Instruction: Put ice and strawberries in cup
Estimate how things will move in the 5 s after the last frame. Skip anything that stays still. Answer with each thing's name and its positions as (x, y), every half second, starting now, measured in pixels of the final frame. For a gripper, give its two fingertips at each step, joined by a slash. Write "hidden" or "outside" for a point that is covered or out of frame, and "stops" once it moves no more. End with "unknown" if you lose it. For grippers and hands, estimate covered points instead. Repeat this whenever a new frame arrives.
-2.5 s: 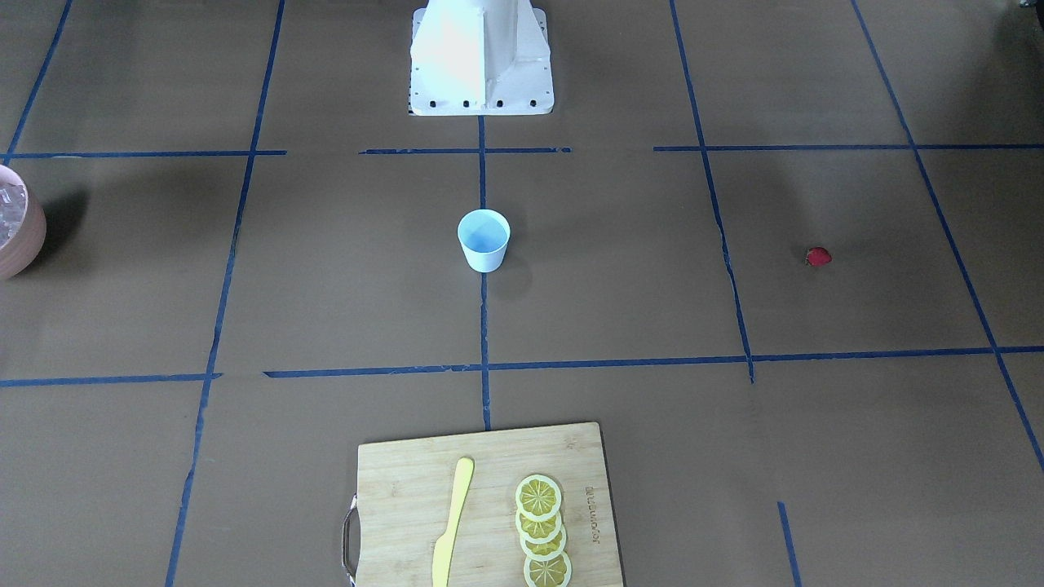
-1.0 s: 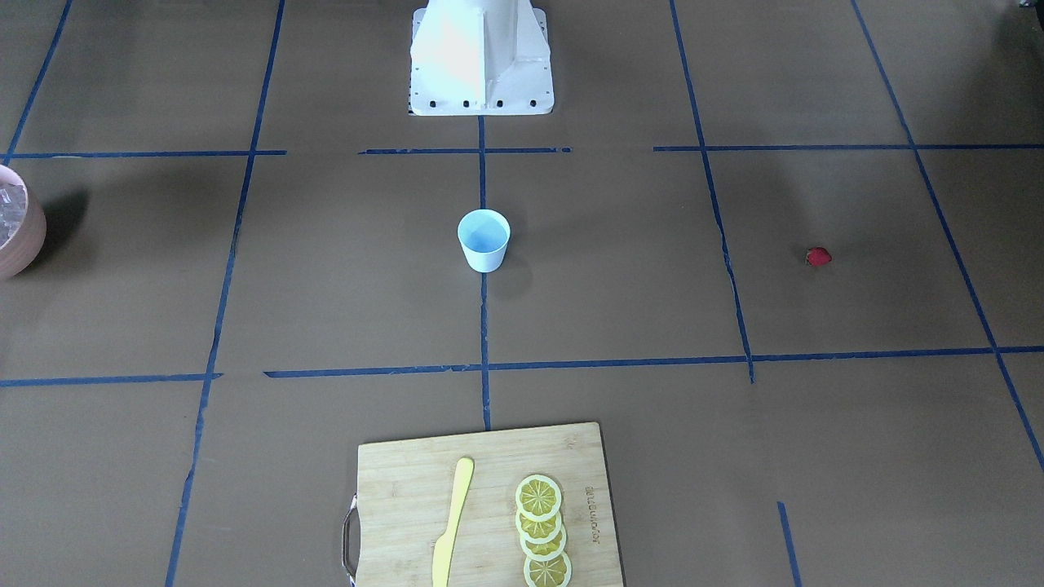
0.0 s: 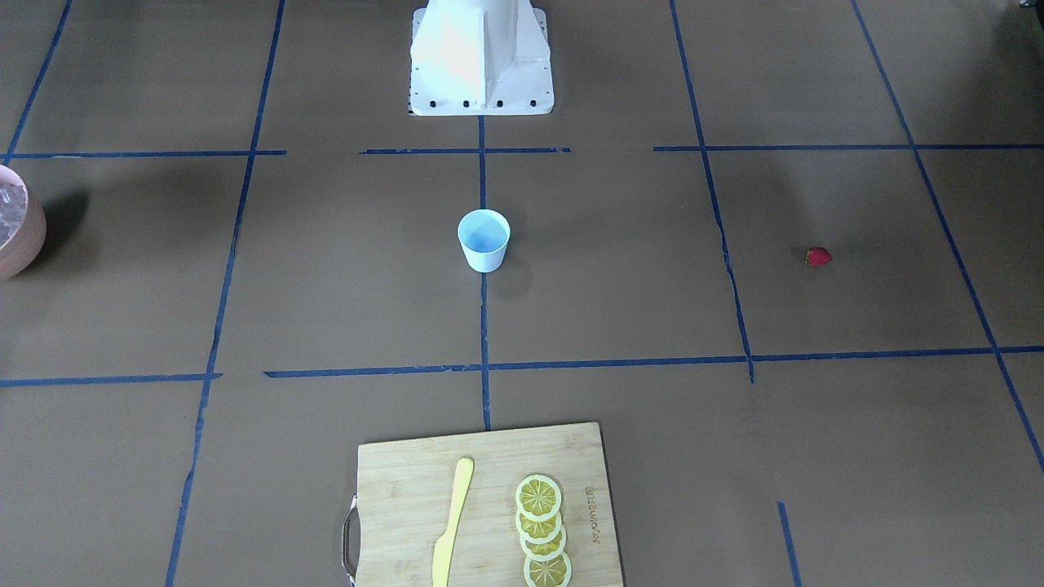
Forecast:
clear ice cube: hidden hidden hidden hidden hidden hidden hidden (223, 238) (336, 226) (449, 214) (483, 218)
black gripper: outside outside outside outside outside outside outside (212, 243)/(235, 235) (326, 230)/(347, 225) (439, 217)/(459, 215) (473, 221)/(493, 219)

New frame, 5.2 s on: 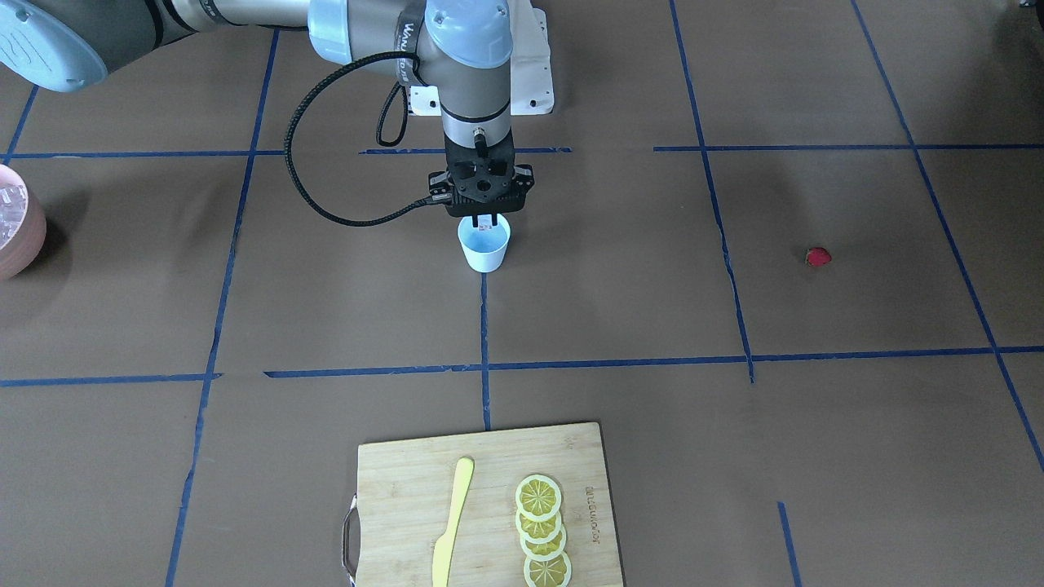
clear ice cube: (485, 222) (485, 236) (485, 247) stops
black gripper: (475, 225)/(494, 223) (472, 225)/(497, 223) (466, 224)/(504, 221) (446, 219)/(507, 214) (390, 210)/(462, 206) (262, 207)/(337, 199) (113, 204)/(190, 193) (2, 203)/(70, 191) (0, 206)/(26, 196) (0, 209)/(8, 199) outside

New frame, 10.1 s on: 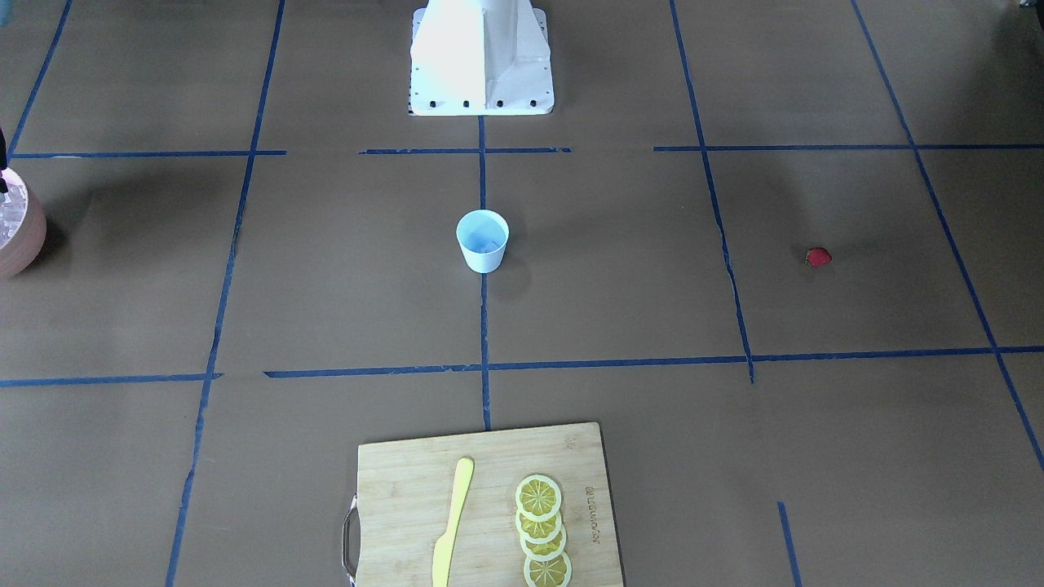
clear ice cube: hidden hidden (176, 228) hidden hidden hidden hidden hidden hidden (481, 245) (481, 245)
black gripper: (0, 197)/(5, 191) (98, 218)/(114, 210) (213, 234)/(238, 226) (368, 241)/(391, 234) (409, 237)/(431, 232) (439, 232)/(461, 229) (469, 227)/(491, 226) (448, 215)/(486, 212) (416, 201)/(475, 196) (353, 190)/(427, 183) (216, 186)/(293, 180)

